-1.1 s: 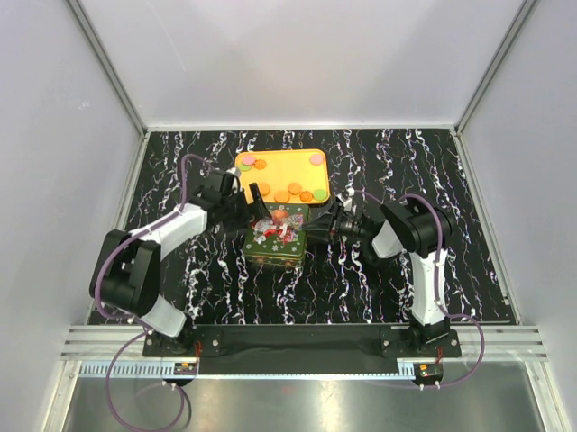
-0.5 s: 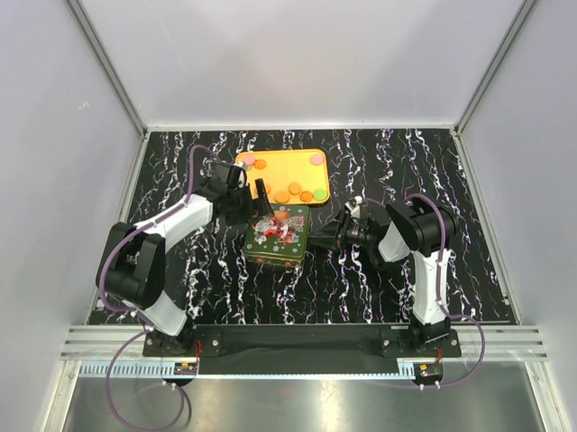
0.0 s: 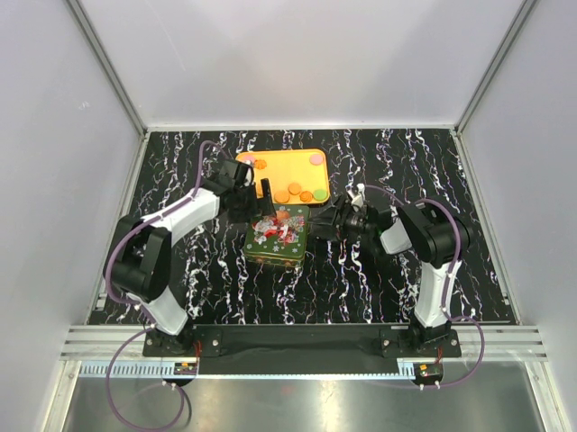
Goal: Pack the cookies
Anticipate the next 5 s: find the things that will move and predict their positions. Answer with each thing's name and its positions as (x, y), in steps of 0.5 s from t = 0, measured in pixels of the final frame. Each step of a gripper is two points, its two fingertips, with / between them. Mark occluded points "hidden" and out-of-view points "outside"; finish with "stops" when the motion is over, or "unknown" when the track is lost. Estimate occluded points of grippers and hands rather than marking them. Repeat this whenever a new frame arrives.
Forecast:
robot's right gripper: (308, 220)/(314, 231) (307, 217)/(315, 227) (307, 216)/(315, 226) (307, 214)/(315, 223) (307, 211)/(316, 220) (306, 209)/(311, 216) (308, 210)/(311, 214) (310, 209)/(314, 213) (312, 210)/(324, 221) (306, 234)/(319, 244) (299, 246)/(307, 251)

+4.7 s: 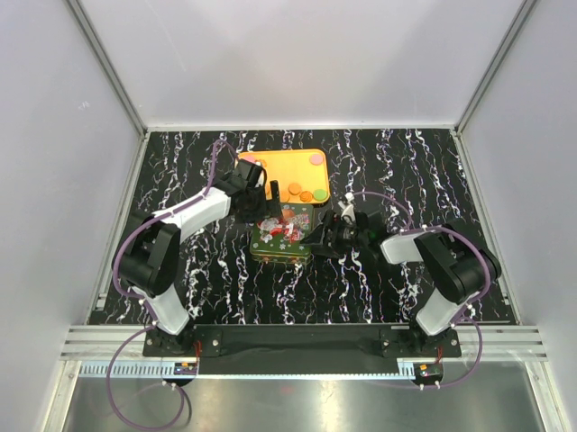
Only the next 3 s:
robot's left gripper: (255, 221)/(281, 216) (253, 219)/(279, 215) (253, 220)/(280, 215) (253, 220)/(280, 217) (253, 220)/(280, 217) (254, 233)/(281, 228) (233, 195)/(262, 191)
robot's right gripper: (301, 242)/(314, 250) (299, 246)/(305, 251) (300, 227)/(314, 236) (302, 210)/(313, 220) (303, 210)/(311, 218) (304, 210)/(313, 216) (317, 190)/(338, 200)

